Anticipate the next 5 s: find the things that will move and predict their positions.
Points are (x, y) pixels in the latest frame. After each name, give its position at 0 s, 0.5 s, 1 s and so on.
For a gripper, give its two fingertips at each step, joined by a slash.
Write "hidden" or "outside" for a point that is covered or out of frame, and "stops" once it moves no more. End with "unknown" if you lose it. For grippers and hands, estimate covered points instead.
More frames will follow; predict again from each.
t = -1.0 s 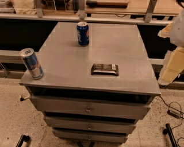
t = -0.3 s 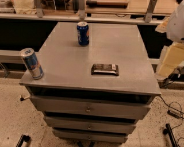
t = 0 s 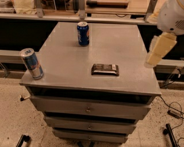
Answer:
blue Pepsi can: (83, 34) (83, 34) (83, 34) (83, 34) (83, 34) (83, 34) (83, 34) (83, 34) (83, 33) (83, 31) (81, 29)
robot gripper with yellow fingers: (148, 66)/(147, 20) (127, 46)/(131, 5) (116, 38)/(123, 1) (112, 37)/(119, 2) (104, 37)/(114, 6) (95, 36)/(108, 11) (87, 36)/(101, 16) (80, 38)/(95, 19) (79, 36)/(86, 24) (79, 33)/(84, 25) (77, 31)/(81, 22)

